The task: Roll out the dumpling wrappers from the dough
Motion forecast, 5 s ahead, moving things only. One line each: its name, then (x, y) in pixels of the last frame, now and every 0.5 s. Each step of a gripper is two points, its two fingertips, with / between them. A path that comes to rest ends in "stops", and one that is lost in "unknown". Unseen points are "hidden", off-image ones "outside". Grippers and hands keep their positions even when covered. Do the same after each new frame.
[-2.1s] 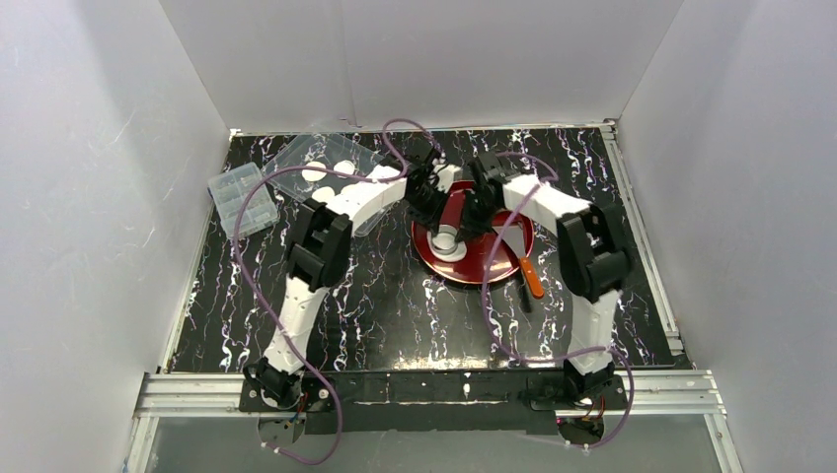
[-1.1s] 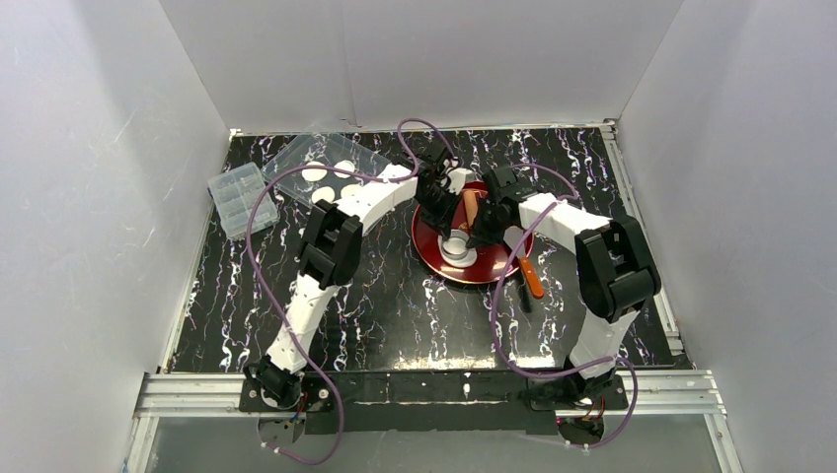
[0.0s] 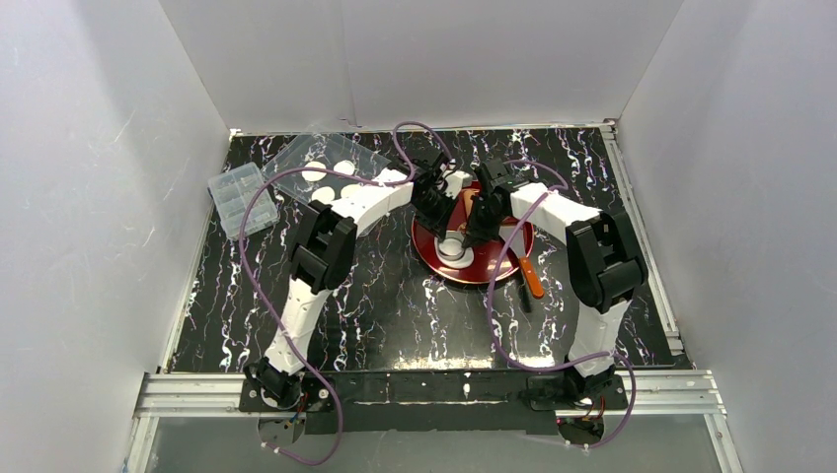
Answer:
metal ring cutter: (451, 244) (454, 239) (457, 234) (460, 229) (459, 246) (458, 247) (457, 249) (464, 251) (459, 247) stops
left gripper: (439, 239)/(446, 236) (442, 234)/(448, 231) (444, 228)/(451, 226) (447, 223)/(453, 220) (447, 240)/(454, 238) (446, 242)/(453, 239) (446, 242)/(452, 239) (454, 243)/(460, 240) (449, 240)/(455, 238) stops
right gripper: (464, 239)/(468, 244) (468, 234)/(472, 239) (471, 228)/(475, 234) (474, 223)/(478, 228) (472, 240)/(476, 246) (471, 242)/(475, 247) (468, 242)/(472, 247) (477, 245)/(481, 251) (471, 243)/(475, 248) (468, 241)/(472, 246) (465, 240)/(469, 245)

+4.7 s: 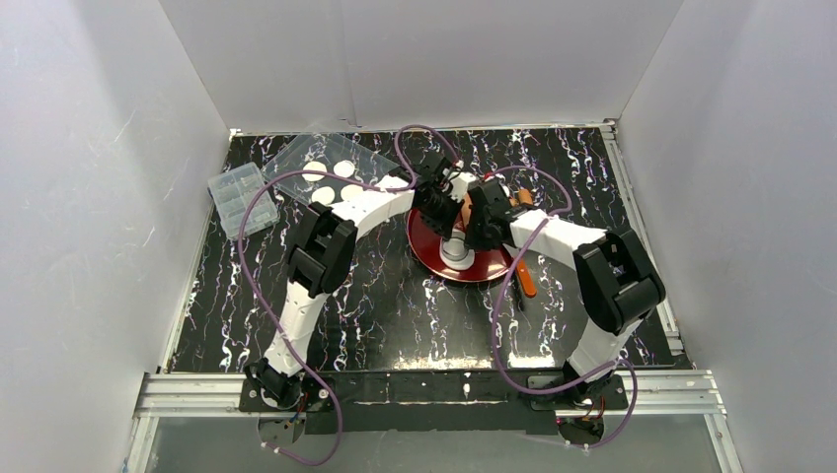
metal ring cutter: (455, 246) (452, 243) (462, 248) (455, 246) (460, 250) (460, 252) (464, 233) (462, 230) (459, 224) (457, 204) (438, 210)
white dough piece: (458, 256) (454, 254) (465, 259) (458, 257) (463, 260) (463, 261) (467, 245) (462, 245) (456, 243) (450, 226) (425, 230)
left gripper: (445, 239)/(451, 236) (441, 237)/(448, 234) (453, 242)/(459, 239) (445, 240)/(451, 237) (450, 243)/(456, 240) (450, 244)/(456, 242) (452, 225)/(459, 223) (450, 223)/(457, 220) (448, 217)/(455, 214) (445, 199)/(452, 197) (427, 204)/(434, 201)
right gripper: (467, 242)/(471, 247) (463, 238)/(467, 243) (474, 245)/(478, 251) (468, 243)/(472, 248) (472, 246)/(476, 251) (472, 248)/(476, 253) (477, 227)/(481, 232) (475, 225)/(479, 230) (473, 220)/(477, 225) (471, 202)/(475, 207) (452, 206)/(456, 211)

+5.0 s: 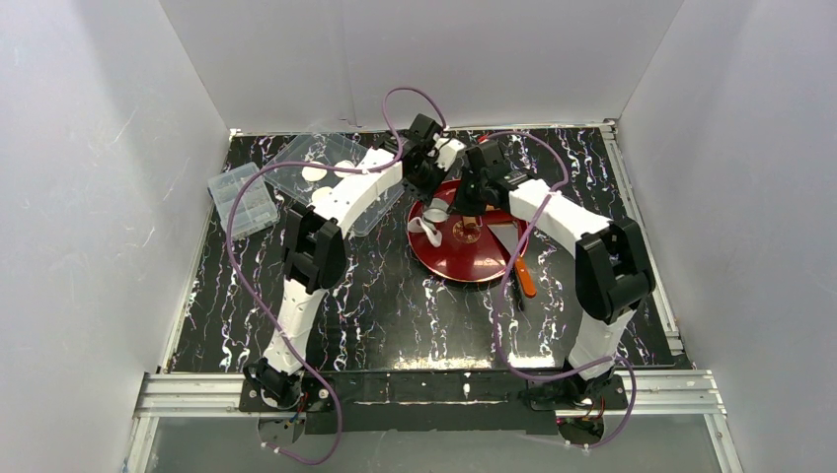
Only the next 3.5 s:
metal ring cutter: (437, 210) (455, 205) (469, 204) (474, 236) (474, 246) (472, 243) (470, 238) (468, 234)
left gripper: (426, 204)/(433, 201) (444, 200)/(450, 197) (458, 200)/(464, 197) (462, 232)/(469, 230) (461, 240)/(468, 238) (459, 237)/(467, 235) (458, 232)/(465, 229) (456, 229)/(464, 225)
right gripper: (451, 206)/(455, 212) (469, 201)/(473, 207) (482, 200)/(486, 205) (488, 228)/(493, 233) (489, 227)/(495, 234) (497, 240)/(507, 247) (507, 259)/(521, 266) (514, 272)/(531, 280)

